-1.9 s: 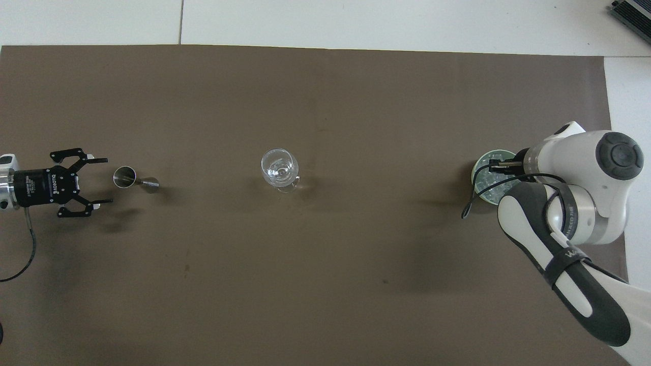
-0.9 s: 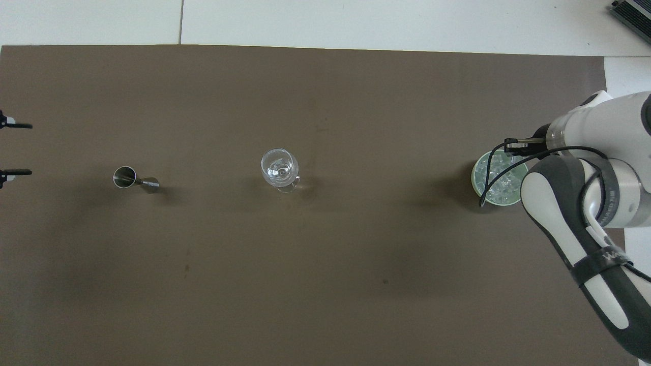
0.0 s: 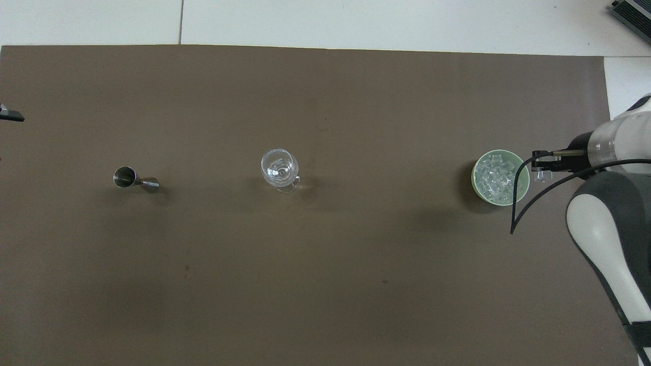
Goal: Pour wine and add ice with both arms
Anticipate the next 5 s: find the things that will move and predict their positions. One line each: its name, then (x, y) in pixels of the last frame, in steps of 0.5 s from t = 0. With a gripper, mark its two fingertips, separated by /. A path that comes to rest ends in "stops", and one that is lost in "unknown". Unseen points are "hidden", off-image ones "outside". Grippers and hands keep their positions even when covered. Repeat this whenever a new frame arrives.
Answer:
clear ice cube: (542, 176) (539, 176) (482, 170) (422, 154) (377, 136) (337, 119) (306, 123) (281, 146) (270, 162) (271, 165) (271, 169)
robot's left gripper: (18, 117)/outside (40, 126)/(2, 153) (62, 137)/(15, 153) (81, 151)/(30, 160) (63, 169)/(7, 175) (74, 173)/(18, 177) (61, 183)/(2, 187) (71, 199)/(13, 203) (70, 204)/(12, 208) stops
robot's right gripper: (546, 166)/(535, 165) (539, 166)/(528, 165) (490, 160)/(480, 159) (427, 145)/(417, 143) (386, 127)/(376, 124) (349, 110)/(340, 105) (299, 119)/(290, 115) (277, 141)/(268, 137) (277, 151)/(268, 148) (279, 159)/(270, 156) (280, 162)/(271, 159)

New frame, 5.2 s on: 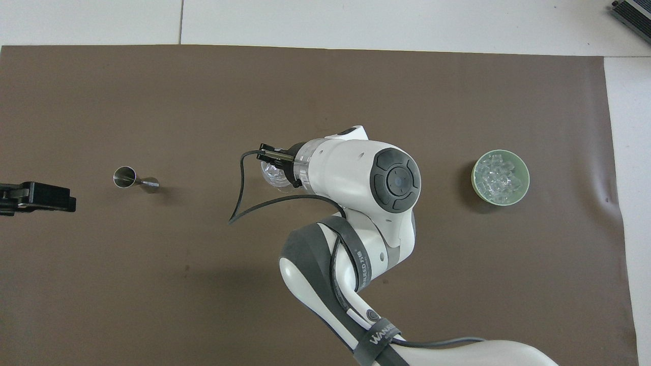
robot's left gripper: (70, 204)/(12, 208) (69, 197)/(12, 202) (68, 190)/(11, 195) (65, 179)/(8, 183) (85, 185)/(31, 189) (75, 184)/(19, 188) (74, 185)/(18, 189) stops
robot's right gripper: (281, 163)/(270, 159) (283, 162)/(270, 157) (283, 157)/(269, 152) (305, 145)/(289, 137) (382, 152)/(343, 136) (457, 152)/(417, 133) (513, 159)/(469, 140) (547, 181)/(499, 162) (567, 189)/(517, 172) (562, 182)/(513, 166) (561, 177)/(512, 164)

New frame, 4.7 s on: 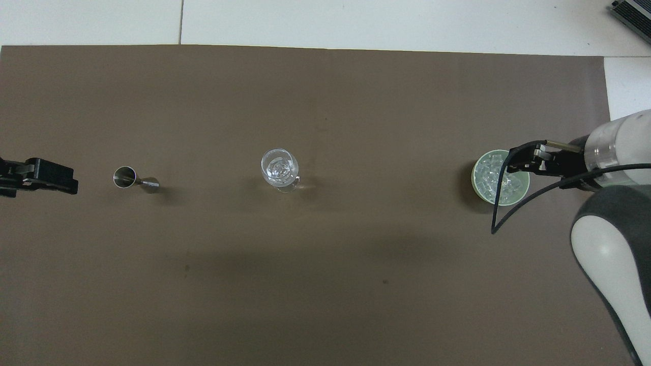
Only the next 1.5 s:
robot's right gripper: (561, 181)/(512, 167) (564, 174)/(514, 163) (581, 174)/(527, 167) (581, 175)/(526, 167)

